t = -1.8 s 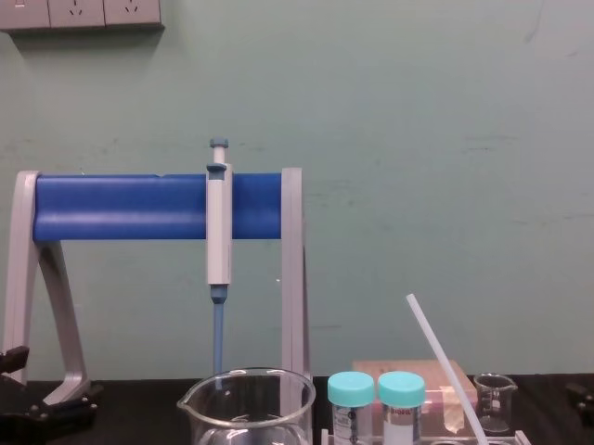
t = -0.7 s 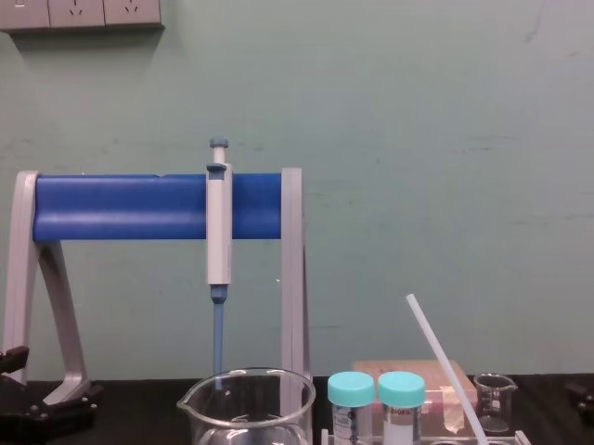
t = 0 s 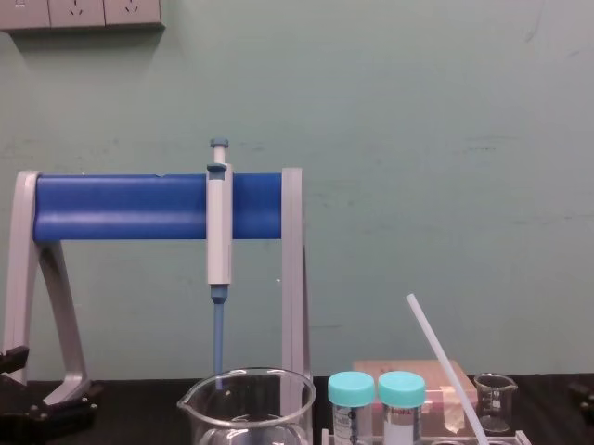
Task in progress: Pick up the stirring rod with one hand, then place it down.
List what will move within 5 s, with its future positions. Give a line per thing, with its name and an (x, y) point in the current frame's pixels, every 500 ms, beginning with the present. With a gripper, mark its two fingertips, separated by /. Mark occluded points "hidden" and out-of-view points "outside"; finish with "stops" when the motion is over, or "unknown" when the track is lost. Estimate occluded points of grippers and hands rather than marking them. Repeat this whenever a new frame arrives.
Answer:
white stirring rod: (468, 411) (468, 411) (468, 411) (468, 411) (468, 411) (468, 411) (468, 411) (471, 410) (474, 406) (475, 392) (479, 372)
right black gripper: (574, 393)/(592, 373) (555, 355)/(592, 334) (477, 326)/(529, 305) (421, 323)/(478, 302) (399, 339)/(455, 318) (393, 349)/(449, 328) (398, 347)/(443, 331) (412, 342)/(433, 335) (421, 336)/(430, 332) (427, 318)/(437, 314) (436, 296)/(446, 292)

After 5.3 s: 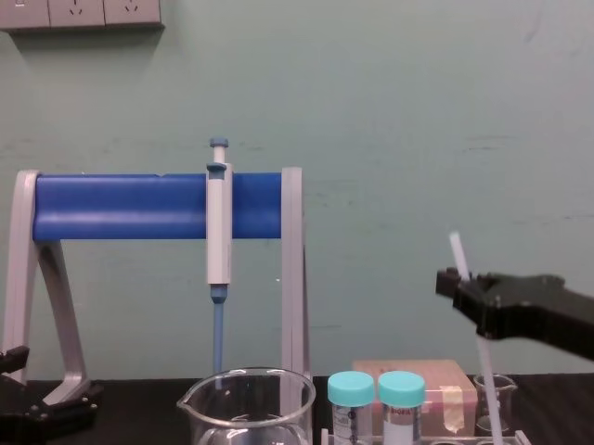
white stirring rod: (483, 361) (499, 260) (515, 228) (521, 239) (522, 247) (520, 248) (518, 250) (516, 251) (517, 251) (511, 262) (504, 283)
right black gripper: (442, 284)/(452, 279) (466, 181)/(478, 177) (483, 146)/(496, 143) (486, 157)/(499, 153) (484, 164)/(497, 161) (482, 165)/(495, 161) (479, 168)/(492, 164) (477, 169)/(490, 165) (478, 169)/(491, 165) (472, 179)/(485, 175) (466, 199)/(479, 196)

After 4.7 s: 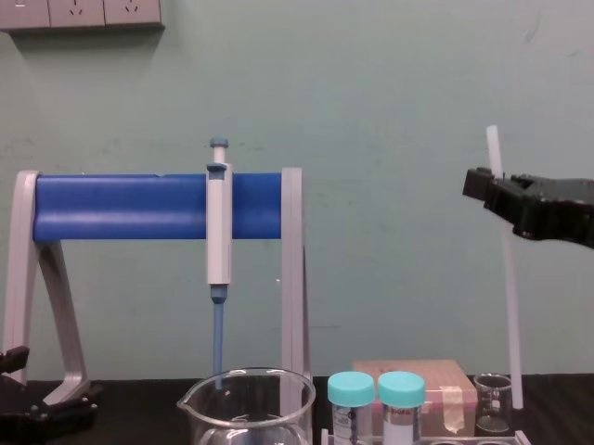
white stirring rod: (509, 267) (501, 294) (493, 321) (483, 346) (479, 378) (479, 389) (480, 394) (479, 398) (471, 404) (465, 411) (465, 412)
right black gripper: (469, 184)/(482, 180) (465, 210)/(477, 206) (459, 236)/(471, 232) (449, 263)/(460, 259) (443, 297)/(453, 292) (442, 308)/(452, 304) (441, 315)/(451, 310) (439, 319)/(451, 314) (428, 320)/(455, 311) (416, 323)/(465, 308) (457, 300)/(523, 287)

